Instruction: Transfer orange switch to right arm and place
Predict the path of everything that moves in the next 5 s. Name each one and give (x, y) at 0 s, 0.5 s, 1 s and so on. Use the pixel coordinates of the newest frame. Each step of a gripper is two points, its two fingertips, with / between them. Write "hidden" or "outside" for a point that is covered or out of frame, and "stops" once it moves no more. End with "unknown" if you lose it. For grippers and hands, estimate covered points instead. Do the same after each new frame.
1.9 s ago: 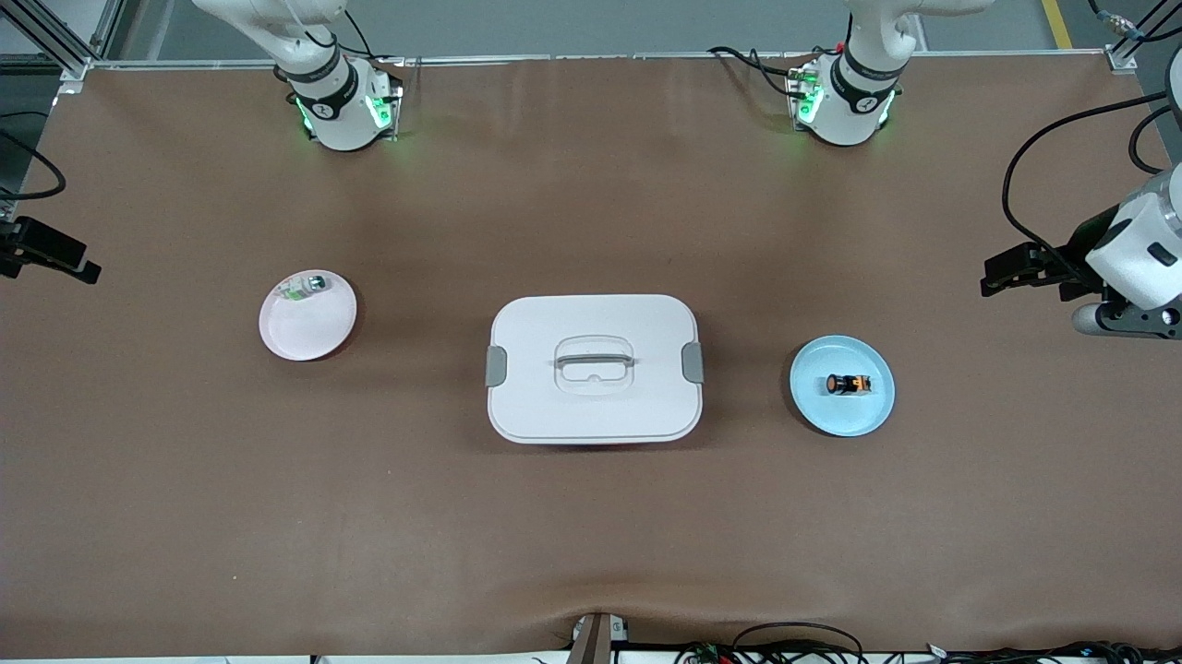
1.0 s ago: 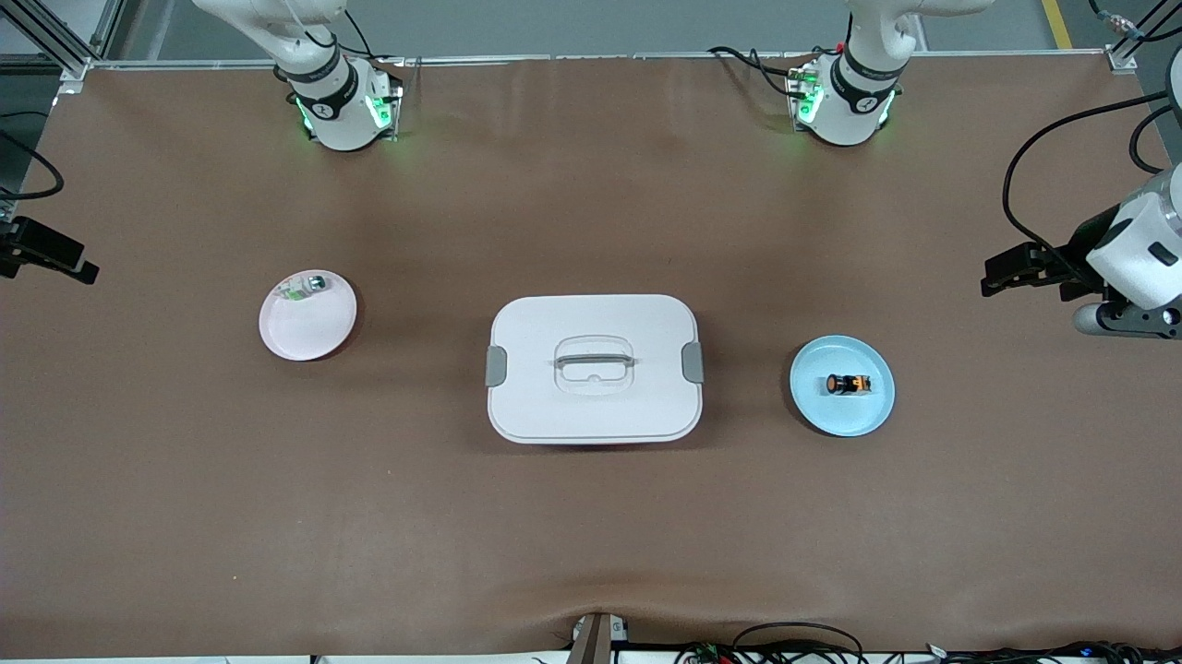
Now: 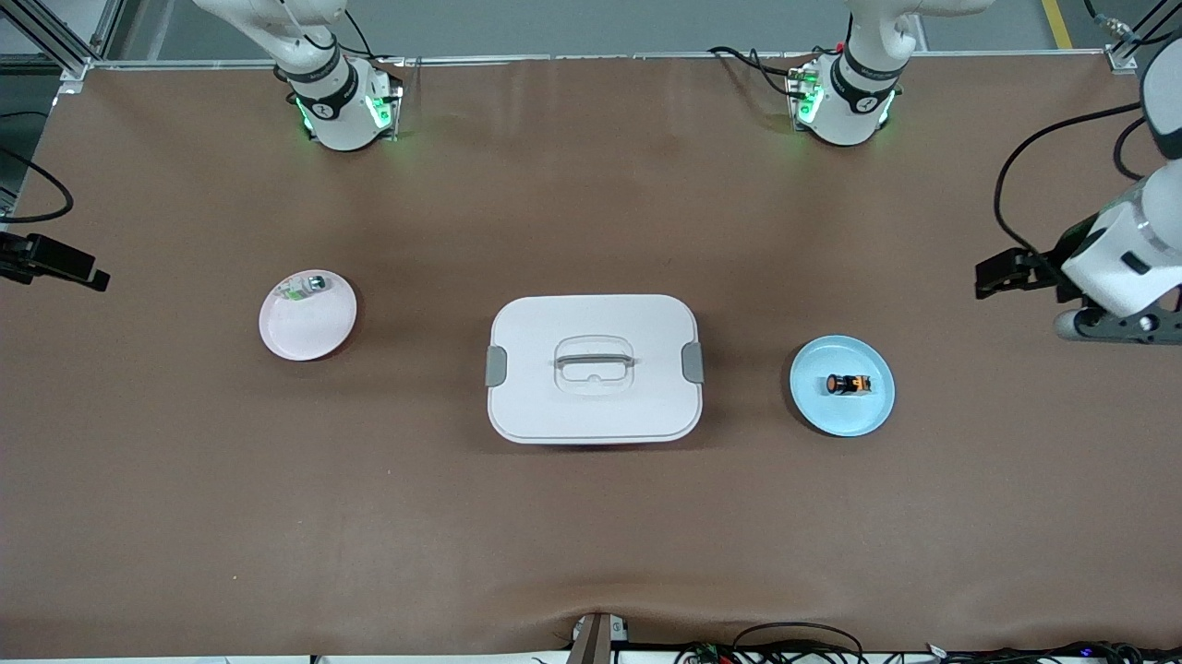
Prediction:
black and orange switch: (848, 384) (848, 384) (848, 384) (848, 384) (848, 384) (848, 384) (848, 384) (848, 384) (848, 384) (848, 384) (814, 368)
robot's left gripper: (979, 293)/(1053, 296) (895, 351)/(955, 355) (845, 378)/(898, 383) (836, 380)/(887, 385) (834, 377)/(882, 380) (828, 383)/(874, 384) (827, 383)/(873, 383) (825, 385)/(870, 384) stops
robot's right gripper: (34, 277)/(104, 283) (17, 267)/(89, 273) stops

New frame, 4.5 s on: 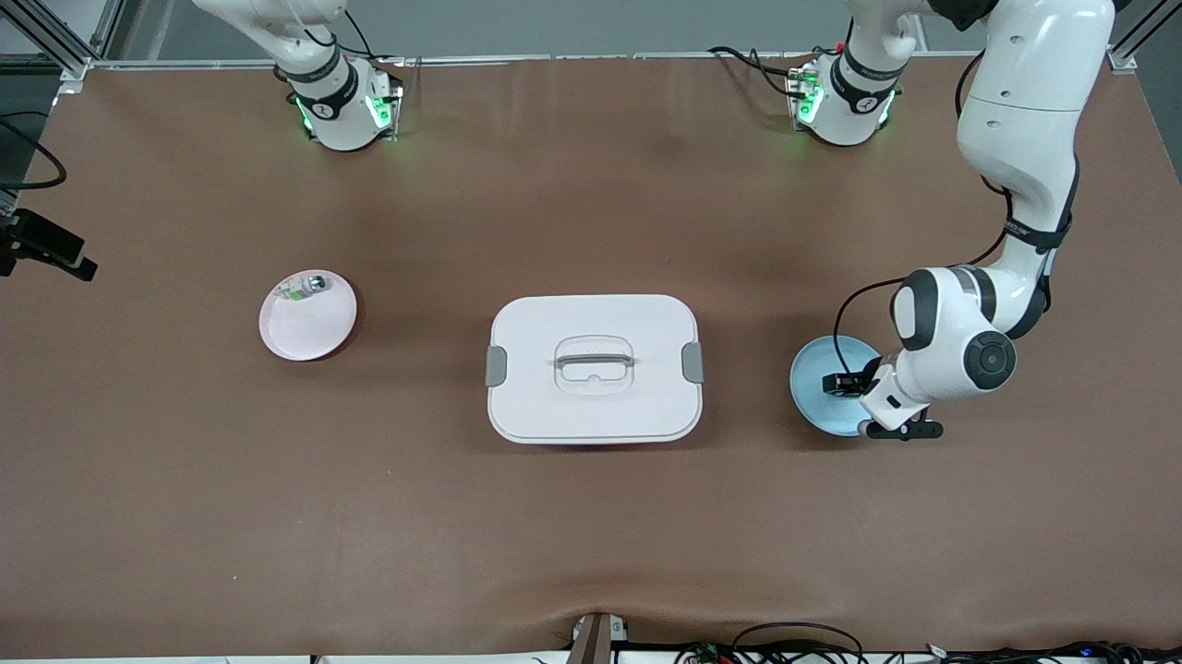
black and orange switch: (848, 384) (814, 367) (780, 351) (726, 339) (641, 335) (612, 330) (608, 329) (611, 334) stops
robot's left gripper: (828, 387)/(862, 387) (830, 385)/(863, 378) (803, 363)/(833, 337) (710, 352)/(729, 311) (625, 352)/(635, 306) (601, 343)/(611, 298) stops
robot's right gripper: (15, 269)/(90, 274) (15, 270)/(91, 273) (41, 272)/(110, 273) (142, 291)/(181, 292) (285, 295)/(313, 289) (412, 282)/(446, 264) (491, 296)/(532, 275) (553, 325)/(598, 307) (584, 337)/(629, 321) (595, 339)/(635, 326) (616, 334)/(636, 329)

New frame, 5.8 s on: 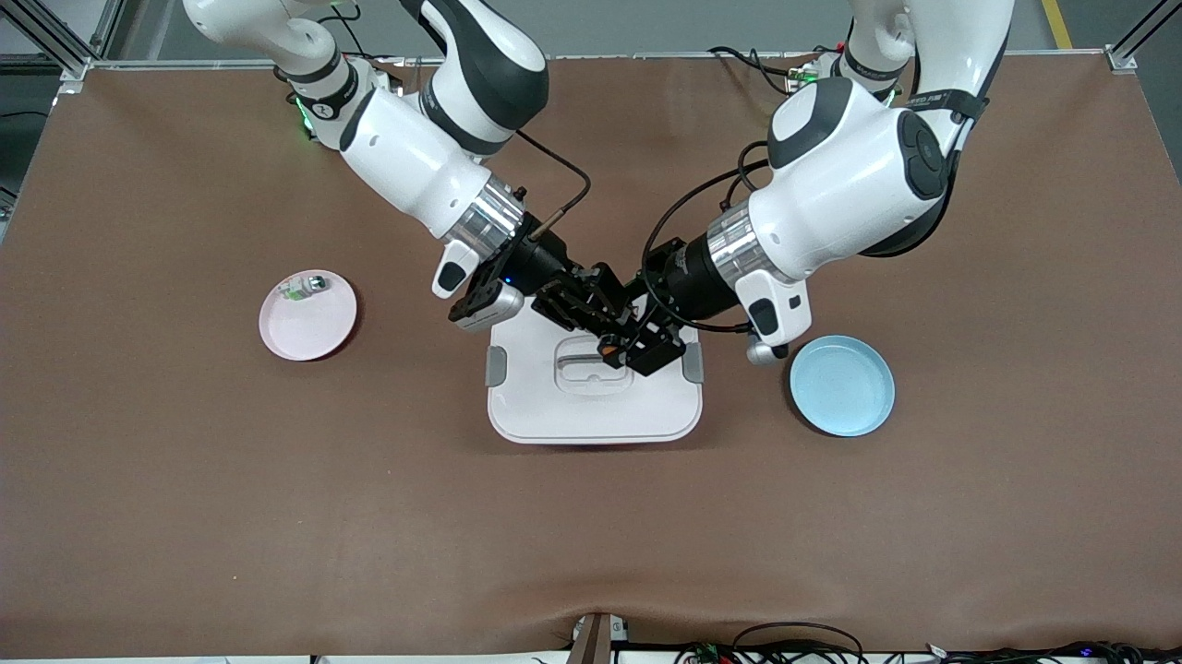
black and orange switch: (609, 347) (575, 363) (498, 372) (434, 360) (370, 348) (334, 330) (327, 322) (311, 320) (311, 325) stops
robot's left gripper: (609, 361)/(619, 300) (665, 369)/(682, 315) (731, 335)/(773, 299) (787, 322)/(850, 301) (868, 324)/(943, 319) (973, 339)/(1052, 343) (985, 341)/(1061, 342) (981, 329)/(1055, 330) stops
robot's right gripper: (618, 340)/(638, 336) (576, 358)/(599, 354) (487, 374)/(512, 363) (372, 377)/(396, 360) (331, 357)/(352, 338) (322, 340)/(337, 320) (327, 330)/(337, 309) (309, 331)/(319, 312) (302, 338)/(311, 321) (310, 343)/(319, 327) (303, 349)/(322, 319)

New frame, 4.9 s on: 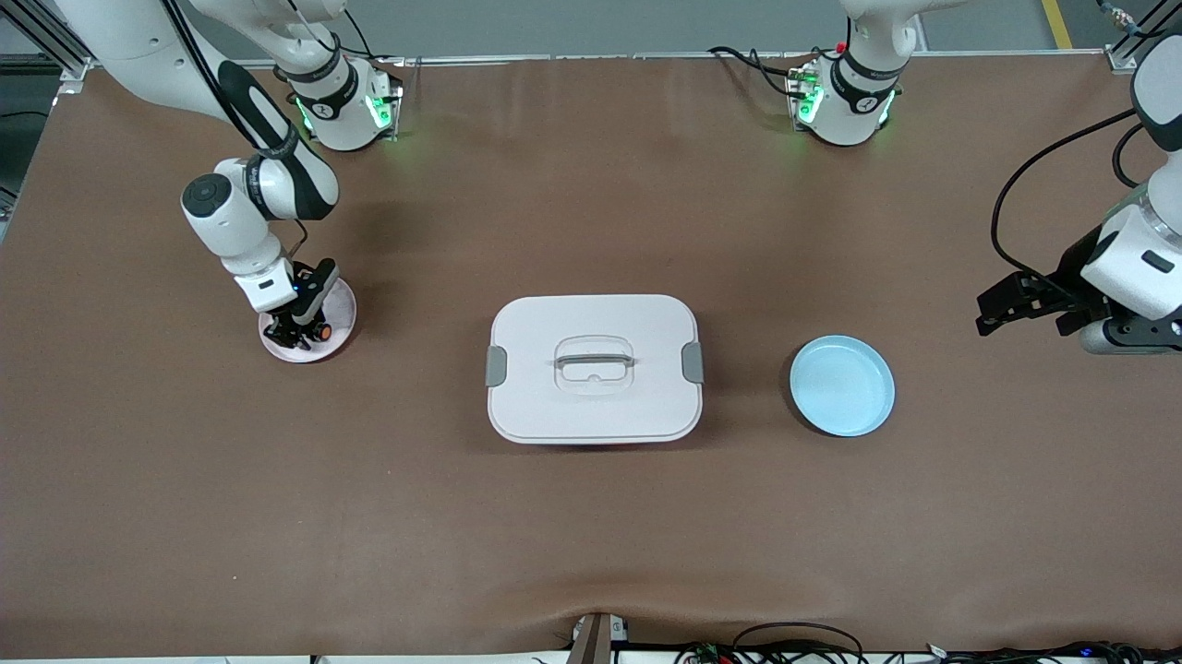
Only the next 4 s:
robot's left gripper: (983, 330)/(1057, 329) (983, 330)/(1057, 329) (986, 330)/(1060, 329) (987, 330)/(1061, 329) (1004, 323)/(1078, 321) (1005, 313)/(1080, 311) stops
robot's right gripper: (304, 348)/(318, 323) (306, 351)/(327, 312) (280, 334)/(304, 289) (197, 338)/(243, 298) (142, 316)/(202, 292) (95, 294)/(162, 298) (47, 285)/(119, 293) (19, 280)/(92, 291) (44, 269)/(118, 276)

